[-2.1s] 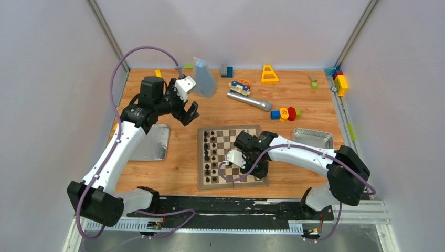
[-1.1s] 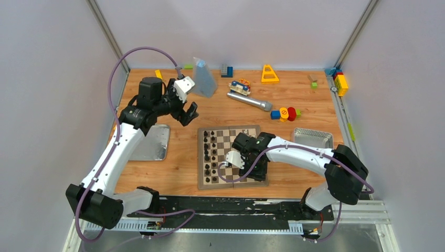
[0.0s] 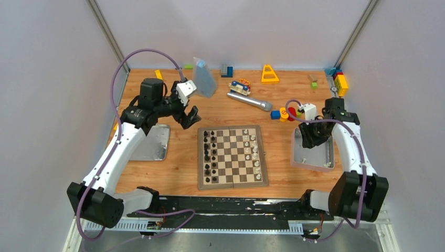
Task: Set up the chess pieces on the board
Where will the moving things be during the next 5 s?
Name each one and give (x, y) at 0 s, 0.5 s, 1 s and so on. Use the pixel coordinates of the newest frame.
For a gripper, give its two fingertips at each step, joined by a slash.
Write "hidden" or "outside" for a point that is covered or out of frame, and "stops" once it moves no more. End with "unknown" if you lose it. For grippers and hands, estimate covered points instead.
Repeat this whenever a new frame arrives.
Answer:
metal tin with pink rim: (313, 148) (311, 149) (309, 144) (311, 140) (307, 145) (301, 151) (296, 149) stops
white chess piece: (304, 161) (304, 160) hidden (300, 147) (293, 145) hidden (285, 142) (291, 138) (289, 143) hidden hidden
white chess piece: (327, 164) (325, 165) (322, 161) (320, 157) (315, 162) (300, 169) (292, 165) stops
robot's right gripper: (303, 146)/(308, 143) (299, 149)/(301, 149) (299, 129)/(300, 129) (310, 130)/(313, 130) (309, 161)/(311, 160) (285, 161)/(287, 160) (286, 136)/(288, 135) (293, 133)/(301, 131) (288, 140)/(295, 137) (288, 144)/(293, 142) (291, 147)/(295, 144)

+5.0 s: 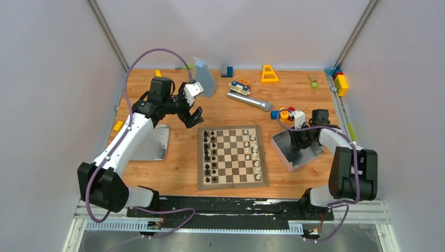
robot's left gripper: (194, 104)/(203, 120) (195, 104)/(203, 120) (204, 106)/(210, 122) (238, 111)/(237, 127) (246, 123)/(244, 132) (249, 126)/(248, 131) (249, 130)/(249, 132) (248, 132)/(248, 132) (242, 135)/(242, 135) (246, 159)/(246, 159) (249, 162)/(249, 162)
robot's right gripper: (291, 147)/(296, 144) (294, 146)/(296, 144) (290, 137)/(292, 135) (256, 132)/(256, 129) (250, 132)/(250, 130) (250, 132)/(250, 130) (249, 133)/(249, 131) (250, 133)/(249, 130) (266, 136)/(269, 129) (286, 133)/(292, 129) (287, 135)/(293, 131)

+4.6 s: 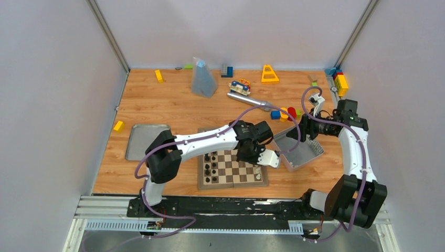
metal tin with pink rim: (298, 147) (298, 147) (298, 147) (298, 147) (298, 147) (298, 147) (303, 147) (307, 148) (307, 144) (308, 138) (315, 138)
white chess piece: (291, 164) (291, 164) (291, 164) (291, 164) (291, 164) (291, 164) (296, 164) (299, 163) (297, 159) (295, 150) (300, 147)
robot's left gripper: (246, 161)/(246, 161) (249, 162)/(249, 162) (249, 164)/(249, 164) (250, 163)/(249, 165) (250, 160)/(249, 166) (252, 141)/(250, 152) (242, 140)/(240, 151) (235, 132)/(234, 143) (226, 123)/(227, 135) stops
robot's right gripper: (287, 134)/(293, 130) (287, 135)/(293, 131) (287, 136)/(293, 132) (286, 136)/(292, 132) (289, 136)/(295, 132) (298, 137)/(304, 136) (321, 150)/(326, 149) (306, 162)/(309, 161) (291, 137)/(294, 136) (319, 132)/(324, 133) (313, 148)/(325, 145)

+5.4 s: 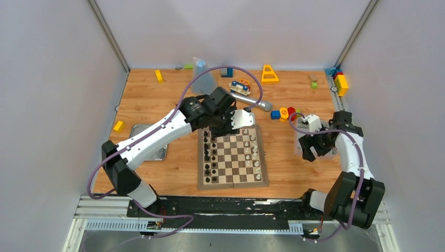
metal tin with pink rim: (316, 138) (317, 139) (314, 144) (307, 144) (302, 140) stops
robot's left gripper: (223, 122)/(224, 133) (223, 121)/(224, 133) (222, 121)/(223, 132) (221, 121)/(223, 132) (220, 120)/(222, 131) (219, 118)/(221, 130) (219, 117)/(220, 128) (218, 116)/(219, 128) (214, 115)/(216, 126) stops
robot's right gripper: (304, 157)/(316, 148) (304, 157)/(314, 148) (300, 156)/(301, 156) (284, 141)/(285, 141) (275, 131)/(287, 130) (305, 127)/(319, 122) (304, 125)/(314, 115) (300, 123)/(309, 113) (289, 127)/(296, 123) (282, 130)/(287, 128) (282, 129)/(285, 127)

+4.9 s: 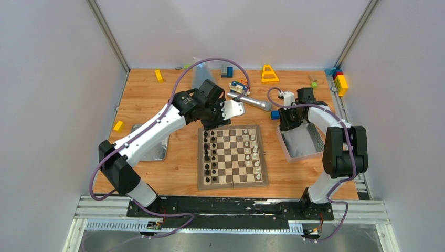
robot's left gripper: (213, 114)/(216, 126) (213, 115)/(216, 126) (212, 116)/(215, 127) (205, 109)/(211, 120) (196, 104)/(206, 119) stops
robot's right gripper: (281, 129)/(285, 127) (282, 130)/(285, 129) (285, 130)/(287, 129) (275, 113)/(277, 112) (252, 127)/(254, 126) (251, 129)/(252, 127) (251, 130)/(252, 128) (252, 130)/(253, 129) (251, 131)/(254, 129) (258, 120)/(269, 111) (301, 122)/(315, 110)

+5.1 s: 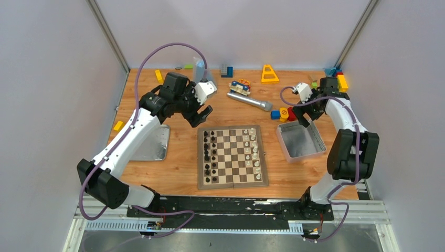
robot's right gripper: (301, 123)/(314, 111) (298, 127)/(308, 113) (303, 129)/(307, 123) (329, 140)/(330, 140) (319, 148)/(326, 147) (302, 128)/(309, 126) (302, 127)/(307, 125) (301, 131)/(306, 130) (301, 129)/(306, 128) stops

